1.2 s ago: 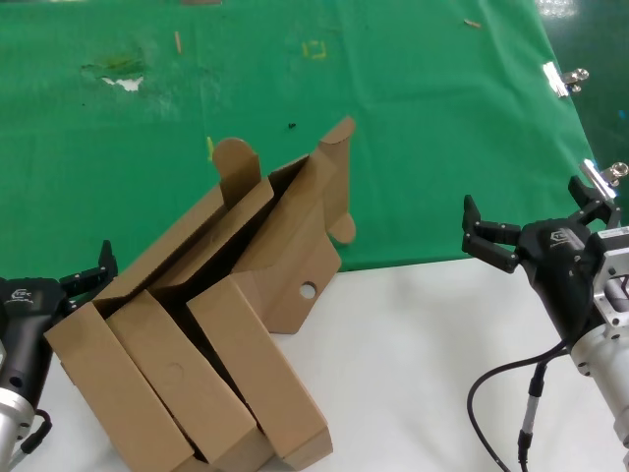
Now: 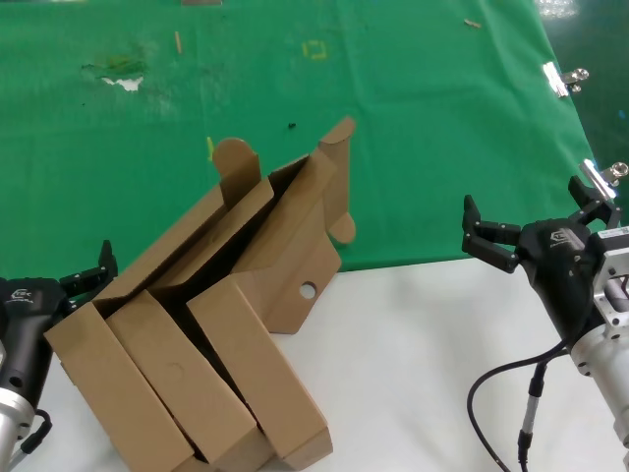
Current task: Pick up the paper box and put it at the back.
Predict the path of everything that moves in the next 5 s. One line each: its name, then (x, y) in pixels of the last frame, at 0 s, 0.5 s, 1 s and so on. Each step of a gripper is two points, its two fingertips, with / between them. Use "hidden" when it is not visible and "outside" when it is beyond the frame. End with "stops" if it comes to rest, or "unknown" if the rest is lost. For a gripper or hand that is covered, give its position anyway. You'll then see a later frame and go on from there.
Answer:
brown cardboard box with open lid: (278, 307) (278, 307) (278, 307) (278, 307) (278, 307) (278, 307) (278, 307) (295, 290) (381, 252) (448, 203) (477, 151)
left gripper: (0, 244)/(106, 241) (0, 241)/(104, 238) (1, 237)/(102, 235) (15, 231)/(92, 229) (38, 224)/(75, 223) (50, 224)/(64, 224) stops
right gripper: (468, 196)/(574, 177) (450, 210)/(550, 172) (432, 224)/(526, 168) (409, 334)/(460, 255) (380, 470)/(370, 385) (340, 470)/(324, 403) (313, 470)/(307, 418) (301, 458)/(301, 437) (365, 421)/(365, 414) (430, 357)/(430, 350) (466, 282)/(466, 275)

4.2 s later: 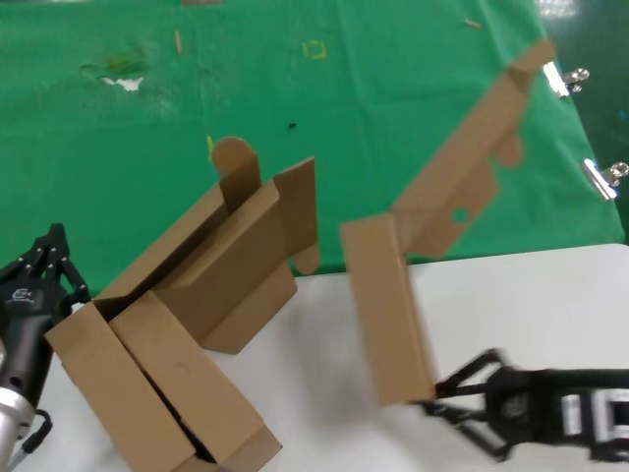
brown cardboard box with open lid: (430, 234) (460, 182) (489, 130) (505, 94) (471, 123) (446, 147) (437, 159) stops
left gripper: (53, 224)/(61, 224) (53, 224)/(61, 224) (53, 224)/(61, 224) (53, 224)/(61, 224) (53, 224)/(61, 224) (53, 224)/(61, 224) (53, 224)/(61, 224) (53, 224)/(61, 224) (53, 224)/(61, 224) (53, 224)/(61, 224) (36, 226)/(75, 225)
right gripper: (409, 402)/(409, 395) (445, 327)/(445, 320) (480, 253)/(480, 245) (504, 199)/(504, 191) (476, 229)/(476, 221) (456, 255)/(455, 247) (450, 267)/(448, 248) (442, 271)/(440, 222) (423, 256)/(431, 168) (398, 216)/(424, 94) (354, 219)/(393, 104)

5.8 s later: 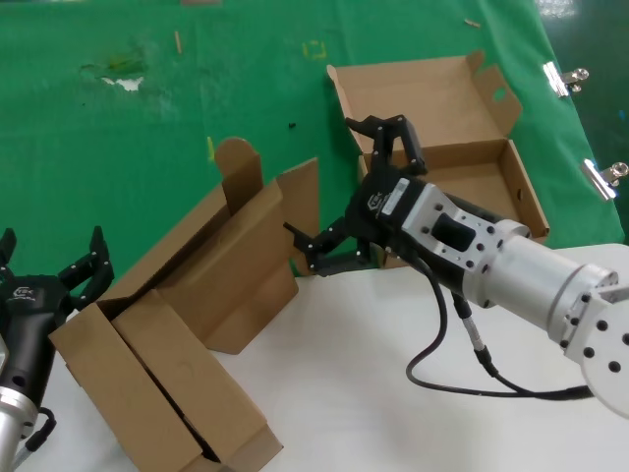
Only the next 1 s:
left gripper: (10, 229)/(97, 226) (4, 234)/(105, 230) (0, 237)/(109, 233)
right gripper: (284, 224)/(345, 120) (335, 198)/(419, 121) (366, 182)/(463, 122)

